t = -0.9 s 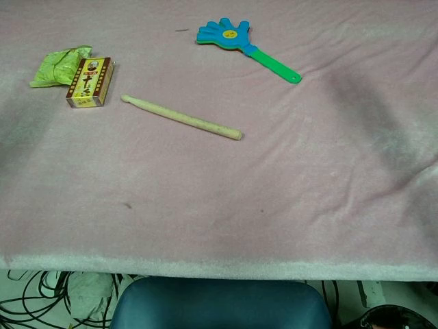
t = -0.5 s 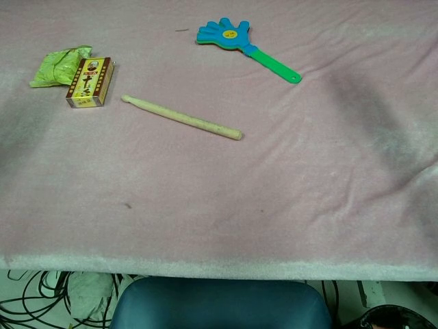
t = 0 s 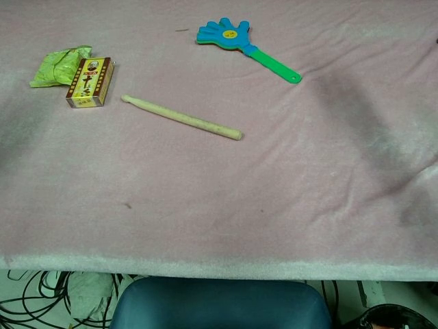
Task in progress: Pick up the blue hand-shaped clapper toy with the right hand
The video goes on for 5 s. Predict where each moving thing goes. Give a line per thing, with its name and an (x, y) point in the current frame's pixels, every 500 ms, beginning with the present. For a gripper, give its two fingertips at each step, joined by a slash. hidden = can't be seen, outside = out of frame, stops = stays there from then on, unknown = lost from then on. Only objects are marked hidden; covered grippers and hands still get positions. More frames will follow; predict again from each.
blue hand-shaped clapper toy: (245, 48) (245, 48) (245, 48) (245, 48) (245, 48) (246, 47) (249, 45) (250, 45) (250, 45) (236, 37) (232, 22)
black two-finger gripper: outside (324, 32)/(324, 0) (276, 41)/(278, 5) (261, 62)/(261, 25) (255, 67)/(256, 31) (276, 70)/(278, 33) (291, 69)/(294, 44) (298, 70)/(300, 54) (298, 71)/(300, 58) (289, 49)/(289, 35) (285, 20)/(284, 7)

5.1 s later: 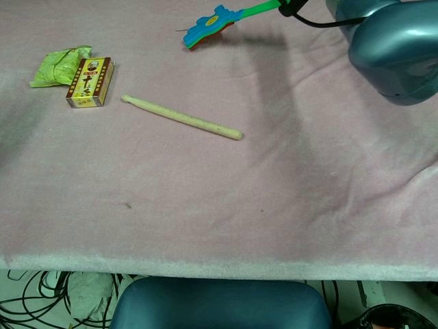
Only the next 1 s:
blue hand-shaped clapper toy: (231, 19) (306, 12) (435, 5)

